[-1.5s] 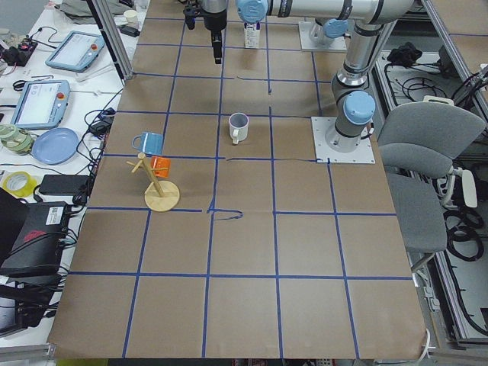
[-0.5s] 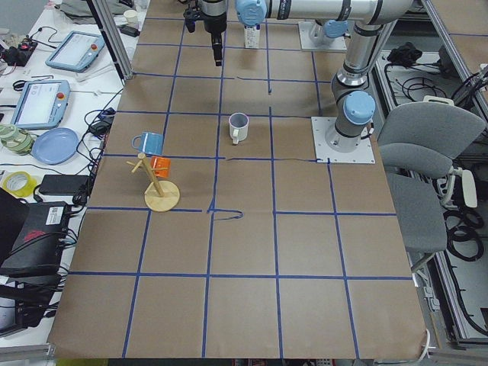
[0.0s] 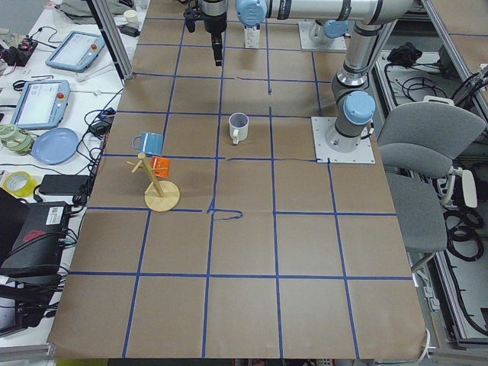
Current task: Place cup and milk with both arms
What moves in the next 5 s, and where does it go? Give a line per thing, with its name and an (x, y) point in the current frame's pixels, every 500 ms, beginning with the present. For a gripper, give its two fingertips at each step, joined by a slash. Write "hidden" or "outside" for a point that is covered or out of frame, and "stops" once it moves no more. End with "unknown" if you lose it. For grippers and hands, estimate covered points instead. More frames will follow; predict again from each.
white and blue milk carton: (252, 30) (252, 30) (252, 30) (252, 30) (252, 30) (252, 30) (252, 30) (252, 30) (250, 28) (243, 24) (235, 19)
left gripper: (219, 66)/(218, 59) (219, 66)/(218, 60) (219, 66)/(219, 60) (219, 68)/(219, 62) (221, 75)/(221, 68) (231, 96)/(229, 88) (241, 116)/(238, 108) (248, 128)/(238, 119) (252, 134)/(236, 124) stops
right gripper: outside outside outside outside outside outside (252, 11)/(252, 5) (253, 13)/(252, 7) (251, 12)/(250, 7) (243, 8)/(243, 4) (236, 4)/(235, 1)

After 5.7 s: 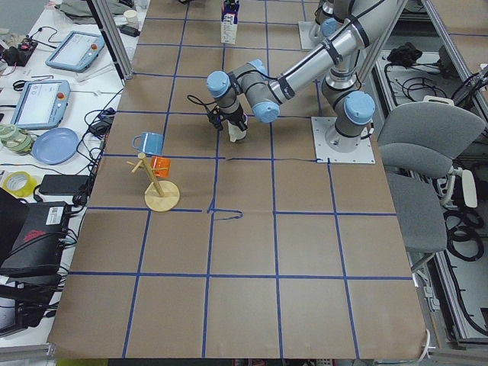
white mug: (237, 127) (224, 112) (211, 97) (198, 82) (205, 76) (211, 71) stops
white and blue milk carton: (230, 24) hidden hidden hidden hidden hidden hidden hidden hidden hidden (209, 48)
left gripper: (244, 130)/(237, 123) (231, 113)/(224, 107) (219, 96)/(211, 91) (206, 79)/(198, 75) (211, 74)/(203, 70) (216, 69)/(209, 65) (212, 73)/(209, 66) (208, 76)/(208, 68) stops
right gripper: (230, 8)/(230, 2) (230, 11)/(230, 6) (230, 14)/(229, 9) (230, 17)/(229, 12) (230, 17)/(229, 12) (230, 17)/(229, 11) outside outside outside outside outside

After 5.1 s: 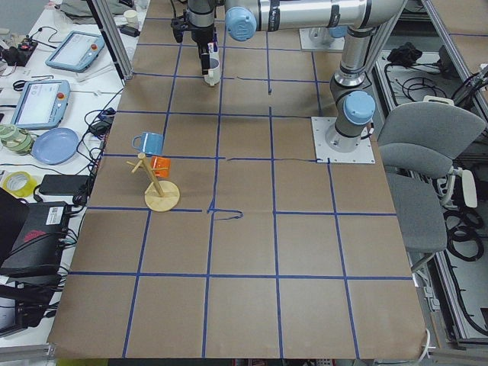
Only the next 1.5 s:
left gripper: (205, 74)/(206, 66) (209, 73)/(209, 66) (213, 72)/(213, 65) (216, 72)/(216, 65)

